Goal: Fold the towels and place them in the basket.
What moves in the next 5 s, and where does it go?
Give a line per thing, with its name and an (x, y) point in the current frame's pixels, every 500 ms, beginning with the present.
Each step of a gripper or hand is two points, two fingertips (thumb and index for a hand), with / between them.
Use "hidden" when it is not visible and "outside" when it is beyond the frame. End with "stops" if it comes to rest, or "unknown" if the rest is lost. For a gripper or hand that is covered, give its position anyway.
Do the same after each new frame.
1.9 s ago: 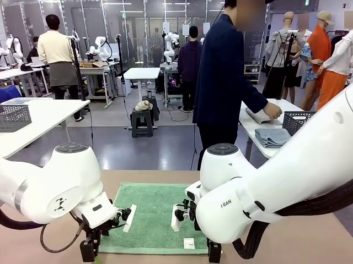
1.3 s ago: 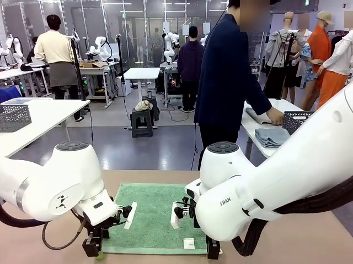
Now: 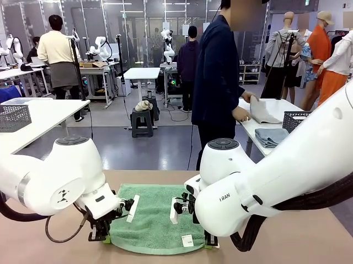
green towel: (158, 218) (158, 210) (158, 206) (158, 204) (159, 203) (159, 201) stops
light gray towel: (263, 111) (264, 109) (265, 115) hidden hidden hidden hidden hidden hidden hidden (276, 134)
hand on the left: (249, 116)/(248, 120) (255, 117)/(255, 122) (258, 117)/(258, 122) outside outside outside (263, 115)/(264, 121) (265, 113)/(267, 119) (267, 110)/(270, 115) (277, 121)/(281, 125) (288, 130)/(293, 134)
hand on the right: (252, 101)/(259, 101) (261, 99)/(268, 100) (264, 111)/(270, 113) outside outside outside outside outside outside outside outside
robot's left gripper: (108, 243)/(109, 242) (109, 219)/(110, 218) (111, 208)/(111, 207) (112, 208)/(112, 207) (116, 197)/(117, 196) (122, 192)/(123, 191) (124, 188)/(125, 187) (125, 192)/(126, 187) (124, 191)/(126, 179) (116, 177)/(118, 166) (92, 167)/(97, 156)
robot's right gripper: (207, 246)/(207, 249) (208, 223)/(207, 226) (206, 205)/(206, 208) (206, 206)/(206, 208) (210, 199)/(210, 202) (207, 192)/(207, 194) (203, 188)/(203, 190) (203, 188)/(203, 194) (201, 177)/(201, 191) (207, 163)/(204, 180) (220, 157)/(202, 167)

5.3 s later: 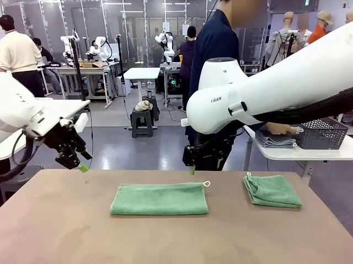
dark gray plastic basket: (316, 130) (316, 130) (316, 130) (316, 130) (316, 130) (316, 130) (316, 130) (316, 130) hidden (280, 112) (277, 112)
hand on the left: (291, 128)/(296, 132) (283, 134)/(286, 140) (269, 140)/(269, 145) outside outside outside outside outside outside outside outside
hand on the right: outside outside outside outside outside outside outside (279, 109)/(285, 112) (274, 106)/(281, 108) (263, 102)/(269, 103) (263, 100)/(269, 101)
robot's left gripper: (87, 171)/(91, 159) (83, 179)/(90, 167) (85, 176)/(92, 166) stops
robot's right gripper: (215, 166)/(192, 172) (216, 166)/(193, 171) (215, 172)/(191, 176) (213, 185)/(189, 187) (216, 193)/(193, 196) (215, 195)/(192, 195) (214, 198)/(194, 197) (211, 199)/(193, 198) (207, 199)/(195, 198) (201, 198)/(200, 198) (201, 198)/(200, 198)

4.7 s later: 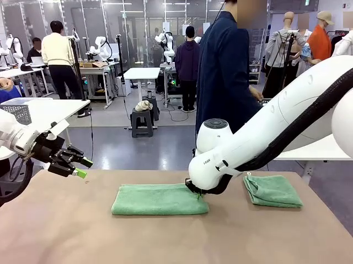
green towel: (161, 200) (169, 200) (169, 199) (170, 198) (168, 197) (163, 198) (160, 199) stops
hand on the left: outside outside outside outside outside outside outside outside (240, 153)/(235, 159) (227, 155)/(223, 159) (224, 153)/(220, 157)
hand on the right: (258, 100)/(263, 101) (264, 100)/(270, 102) outside outside outside outside outside outside outside outside outside
robot's right gripper: (201, 198)/(199, 198) (207, 198)/(206, 198) (221, 196)/(219, 196) (206, 172)/(205, 172) (176, 172)/(175, 172) (155, 182)/(154, 182) (149, 189)/(147, 189) (152, 189)/(138, 189) (155, 183)/(135, 182) (182, 174)/(160, 168) (197, 178)/(175, 175)

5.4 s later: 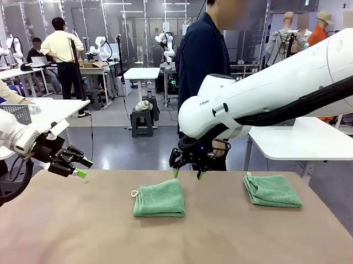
hand on the left: (223, 152)/(220, 157) (219, 154)/(215, 159) (183, 157)/(179, 161) (153, 156)/(150, 158) (147, 153)/(144, 156) (158, 151)/(155, 155) (170, 151)/(168, 155) (168, 149)/(166, 153) (168, 149)/(166, 153) (164, 149)/(162, 153) (160, 150)/(158, 154)
robot's right gripper: (197, 178)/(176, 175) (197, 179)/(175, 176) (197, 179)/(175, 176) (191, 190)/(170, 186) (192, 194)/(172, 190) (193, 197)/(173, 192) (191, 196)/(172, 191) (186, 197)/(173, 194) (180, 197)/(178, 197) stops

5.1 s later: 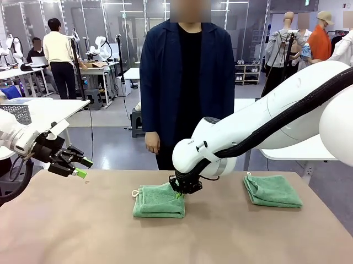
green towel: (159, 201) (180, 192) (205, 182) (233, 173) (252, 166) (260, 164) (261, 164) (264, 168) (270, 175) (271, 179) (272, 184)
hand on the left: (159, 150)/(157, 154) (154, 153)/(152, 156) (149, 155)/(147, 159) (157, 156)/(155, 160) (170, 157)/(168, 161) (171, 156)/(169, 160) (170, 155)/(168, 159) (169, 155)/(167, 159) (169, 155)/(167, 159) (171, 155)/(169, 159) (173, 155)/(171, 159)
hand on the right: outside outside (206, 147)/(209, 151) (215, 152)/(217, 156) (225, 155)/(227, 159) (228, 157)/(229, 161) (226, 156)/(227, 161) (224, 155)/(225, 159) (224, 154)/(225, 158) (226, 155)/(227, 159) (228, 155)/(229, 160)
robot's right gripper: (179, 198)/(178, 198) (187, 185)/(186, 185) (215, 165)/(214, 165) (239, 154)/(238, 154) (257, 148)/(255, 148) (266, 147)/(265, 146) (265, 147)/(264, 147) (269, 151)/(268, 151) (278, 161)/(277, 160) (278, 165)/(277, 165) (285, 173)/(284, 172)

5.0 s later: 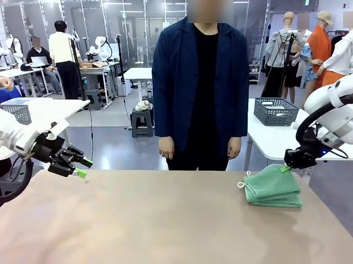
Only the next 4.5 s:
green towel: (272, 184) (273, 186) (273, 188) (274, 191) (274, 191) (274, 191) (274, 191) (274, 191) (274, 189) (272, 184)
hand on the left: (173, 155)/(171, 159) (173, 155)/(170, 159) (172, 155)/(170, 160) (172, 156)/(169, 160) (175, 156)/(173, 160) (182, 157)/(179, 161) (186, 155)/(184, 159) (189, 151)/(186, 156) (187, 148)/(184, 152) (186, 147)/(184, 151)
hand on the right: (228, 155)/(229, 160) (228, 155)/(229, 159) (227, 155)/(228, 159) (226, 155)/(227, 159) (230, 157)/(231, 161) (233, 159)/(234, 163) (245, 158)/(247, 162) (265, 161)/(272, 168) (287, 180)/(303, 190) (282, 183)/(300, 191)
robot's right gripper: (285, 173)/(284, 172) (292, 175)/(283, 172) (303, 165)/(291, 162) (336, 103)/(319, 102) outside/(331, 72) stops

